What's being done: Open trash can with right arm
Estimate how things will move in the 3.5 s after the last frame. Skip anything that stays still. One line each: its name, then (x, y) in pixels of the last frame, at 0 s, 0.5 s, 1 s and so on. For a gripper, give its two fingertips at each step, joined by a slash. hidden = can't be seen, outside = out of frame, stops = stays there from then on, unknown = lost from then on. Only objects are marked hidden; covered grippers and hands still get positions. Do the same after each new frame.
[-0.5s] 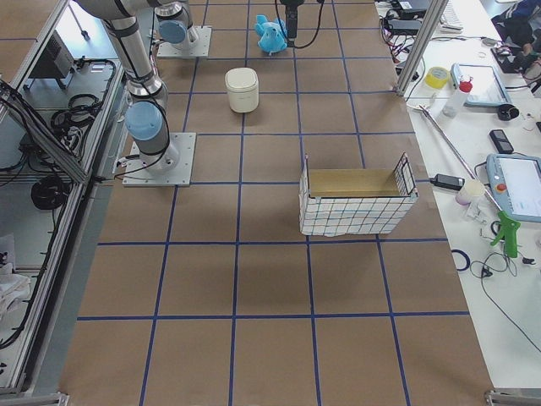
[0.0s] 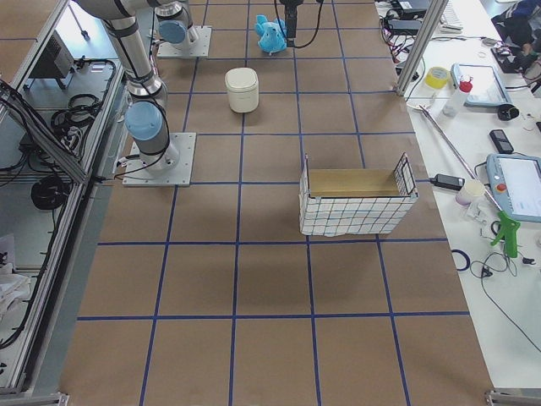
black robot gripper: (290, 45)/(292, 45) (270, 50)/(273, 50) (252, 55)/(255, 55) (248, 64)/(250, 64) (244, 74)/(246, 74) (255, 61)/(257, 61) (274, 53)/(277, 53) (285, 49)/(287, 49)

